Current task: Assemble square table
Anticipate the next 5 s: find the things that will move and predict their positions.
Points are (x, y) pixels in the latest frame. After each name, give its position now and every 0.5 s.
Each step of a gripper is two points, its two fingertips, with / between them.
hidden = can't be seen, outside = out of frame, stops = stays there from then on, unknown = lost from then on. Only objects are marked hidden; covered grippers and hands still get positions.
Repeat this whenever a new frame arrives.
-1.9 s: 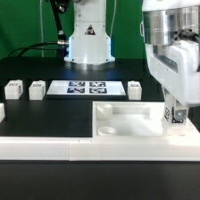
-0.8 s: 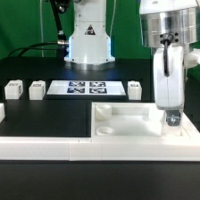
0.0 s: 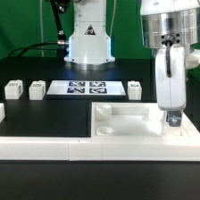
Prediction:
gripper: (177, 107)/(176, 122) (180, 72)/(196, 80) (171, 77)/outside (160, 79)/(197, 77) (156, 82)/(191, 80) (153, 81)/(183, 80) (138, 83)/(166, 83) (128, 82)/(155, 83) (125, 85)/(151, 87) (124, 86)/(151, 88) (126, 87)/(151, 90)

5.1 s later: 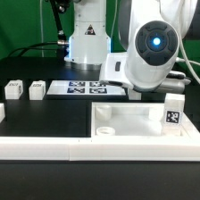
white table leg: (134, 90) (136, 90) (136, 90) (132, 84) (123, 70) (113, 55) (112, 57) (112, 62) (105, 73) (100, 88) (101, 97)
gripper: (126, 87)/(151, 90) (130, 88)/(145, 90) (132, 88)/(143, 89) (124, 76)/(136, 77) (111, 63)/(123, 64) (106, 50)/(121, 51) (108, 55)/(124, 55) (101, 58)/(119, 57) (97, 62)/(116, 62) (90, 81)/(108, 82) (96, 93)/(114, 94)

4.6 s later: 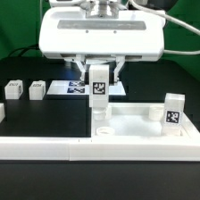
white table leg: (99, 91) (102, 98) (104, 105) (105, 111) (105, 111) (105, 111) (105, 111) (105, 111) (106, 111) stops
gripper: (90, 83)/(108, 84) (97, 95)/(114, 96) (99, 101)/(117, 102) (97, 104)/(114, 106) (90, 104)/(121, 106) (86, 104)/(125, 107) (85, 104)/(124, 105) (88, 103)/(129, 102) (94, 105)/(121, 105) (99, 105)/(117, 105) (96, 104)/(110, 107)

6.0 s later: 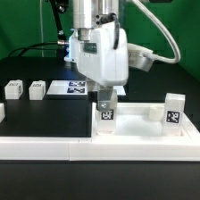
gripper: (93, 102)/(103, 109) (91, 102)/(120, 106) (78, 101)/(116, 102) (78, 104)/(118, 104) (92, 101)/(131, 102) (97, 103)/(118, 104) (100, 103)/(116, 104) (107, 102)/(116, 107) (114, 103)/(114, 109) (106, 102)/(125, 112) (92, 104)/(126, 109)

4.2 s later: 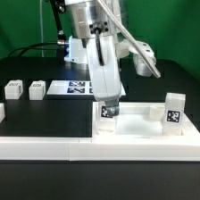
gripper: (113, 101)/(114, 112) (103, 103)/(125, 112) (90, 107)/(127, 110) (101, 107)/(116, 110) (104, 107)/(112, 113) (118, 111)/(116, 117) (114, 106)/(118, 118) (106, 106)/(125, 117) (98, 106)/(133, 113) (107, 108)/(119, 112) (110, 109)/(112, 115)

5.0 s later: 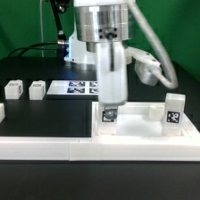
gripper: (110, 109)/(112, 115) (113, 109)/(111, 117) (108, 107)/(125, 118) (98, 108)/(132, 114) (104, 109)/(116, 113) (106, 109)/(106, 115) (109, 109)/(104, 116) (106, 106)/(116, 116) (95, 109)/(129, 115) (102, 110)/(122, 114) (106, 111)/(115, 116)

